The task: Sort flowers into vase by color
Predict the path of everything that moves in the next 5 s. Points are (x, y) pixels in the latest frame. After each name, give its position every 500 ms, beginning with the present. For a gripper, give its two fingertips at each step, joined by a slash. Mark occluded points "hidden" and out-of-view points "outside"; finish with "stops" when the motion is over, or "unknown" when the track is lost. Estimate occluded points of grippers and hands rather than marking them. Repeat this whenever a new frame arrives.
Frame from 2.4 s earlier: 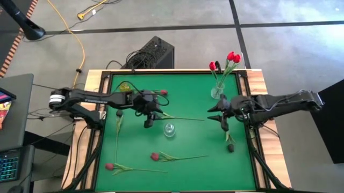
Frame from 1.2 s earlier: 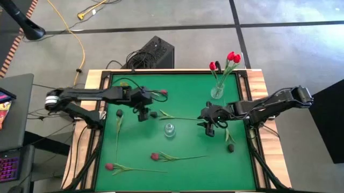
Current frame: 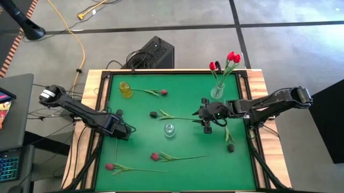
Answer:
black tulip: (118, 131) (118, 131) (134, 110) (134, 79) (126, 63) (124, 60) (125, 65) (125, 71) stops
pink tulip: (130, 169) (130, 169) (123, 167) stops
robot's left gripper: (114, 135)/(119, 137) (116, 136)/(120, 137) (133, 119)/(133, 119) (133, 80)/(133, 80) (124, 62)/(124, 62) (124, 65)/(124, 65) (124, 70)/(124, 70) (120, 73)/(124, 75) (129, 94)/(131, 97) (136, 109)/(136, 114) (139, 111)/(139, 116)
robot's right gripper: (193, 122)/(192, 116) (190, 115)/(190, 109) (190, 114)/(190, 108) (190, 115)/(191, 109) (190, 114)/(190, 109) (190, 114)/(191, 108) (190, 114)/(191, 108) (192, 116)/(193, 110) (191, 116)/(192, 111) (189, 121)/(190, 116) (189, 122)/(191, 117)

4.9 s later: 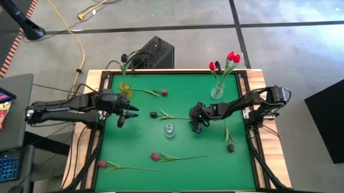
black tulip: (172, 116) (169, 108) (165, 101) (162, 95) (161, 96) (161, 98) (161, 100) (160, 100) (159, 99) (145, 88) (123, 76)
robot's left gripper: (139, 111)/(138, 116) (139, 111)/(139, 116) (139, 111)/(139, 116) (143, 108)/(143, 113) (156, 110)/(156, 115) (175, 102)/(175, 108) (176, 102)/(176, 108) (175, 105)/(176, 107) (175, 105)/(175, 105) (161, 96)/(161, 96) (129, 82)/(129, 82)
robot's right gripper: (190, 122)/(191, 117) (192, 118)/(192, 118) (188, 111)/(188, 111) (184, 100)/(184, 100) (183, 101)/(183, 101) (183, 105)/(183, 105) (183, 106)/(183, 105) (183, 106)/(183, 105) (183, 108)/(183, 104) (183, 109)/(183, 99) (183, 109)/(183, 99)

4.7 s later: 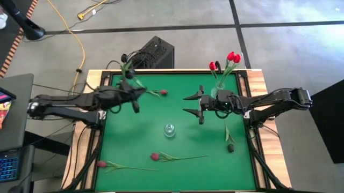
black tulip: (135, 81) (114, 73) (113, 73) (113, 72) (116, 71) (118, 70) (119, 72) (125, 76) stops
robot's left gripper: (147, 88)/(147, 88) (123, 79)/(123, 79) (119, 77)/(119, 77) (117, 76)/(117, 76) (119, 76)/(119, 76) (121, 76)/(121, 76) (122, 81)/(122, 81) (123, 84)/(125, 85) (118, 85)/(122, 88) (128, 99)/(129, 104) (130, 107)/(130, 113)
robot's right gripper: (183, 109)/(183, 99) (183, 109)/(183, 99) (183, 109)/(183, 99) (183, 109)/(183, 99) (183, 109)/(183, 99) (183, 110)/(183, 100) (185, 114)/(185, 105) (189, 127)/(188, 117) (203, 128)/(201, 119) (226, 131)/(220, 123) (232, 126)/(224, 122)

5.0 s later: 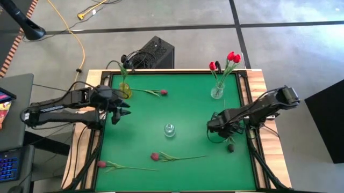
black tulip: (227, 131) (227, 131) (225, 134) (214, 133) (198, 114) (183, 96) (179, 95) (178, 94) (178, 93) (148, 76) (119, 63)
robot's left gripper: (130, 107)/(130, 113) (130, 108)/(130, 113) (130, 108)/(131, 113) (135, 110)/(134, 117) (144, 108)/(143, 115) (168, 101)/(168, 107) (176, 96)/(176, 103) (176, 99)/(176, 102) (175, 98)/(175, 98) (148, 80)/(148, 80) (122, 71)/(122, 71)
robot's right gripper: (232, 126)/(224, 122) (228, 128)/(222, 125) (227, 130)/(227, 130) (215, 130)/(214, 130) (192, 115)/(192, 114) (181, 97)/(181, 97) (176, 97)/(176, 97) (176, 96)/(176, 96) (176, 99)/(177, 95) (181, 103)/(181, 94) (180, 100)/(181, 90)

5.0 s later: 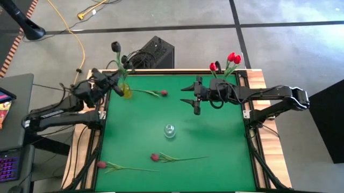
black tulip: (119, 63) (116, 60) (113, 57) (114, 59) (119, 64) (124, 67) stops
robot's left gripper: (122, 71)/(122, 71) (113, 67)/(113, 67) (114, 65)/(114, 65) (116, 67)/(116, 67) (120, 72)/(120, 72) (120, 75)/(123, 76) (119, 79)/(123, 81) (126, 99)/(128, 102) (121, 117)/(122, 120) (121, 126)/(120, 130) (126, 123)/(125, 127)
robot's right gripper: (180, 100)/(181, 90) (180, 100)/(181, 91) (180, 100)/(181, 91) (181, 101)/(182, 92) (181, 102)/(182, 93) (184, 105)/(184, 96) (187, 118)/(187, 110) (198, 144)/(194, 135) (192, 157)/(189, 149) (188, 163)/(186, 155) (188, 159)/(187, 155)

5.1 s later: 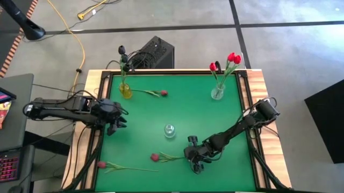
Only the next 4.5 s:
pink tulip: (174, 157) (170, 150) (165, 141) (159, 129) (156, 120) (156, 113) (156, 109) (156, 107) (156, 107) (156, 103)
robot's left gripper: (126, 123)/(126, 127) (132, 122)/(131, 126) (144, 122)/(142, 128) (167, 122)/(166, 128) (166, 117)/(165, 123) (164, 115)/(164, 121) (164, 111)/(164, 117) (163, 110)/(163, 111) (163, 110)/(163, 111) (163, 108)/(163, 108)
robot's right gripper: (188, 158)/(188, 156) (188, 155)/(187, 155) (179, 141)/(179, 140) (168, 130)/(168, 129) (167, 122)/(167, 121) (166, 116)/(166, 116) (166, 113)/(166, 112) stops

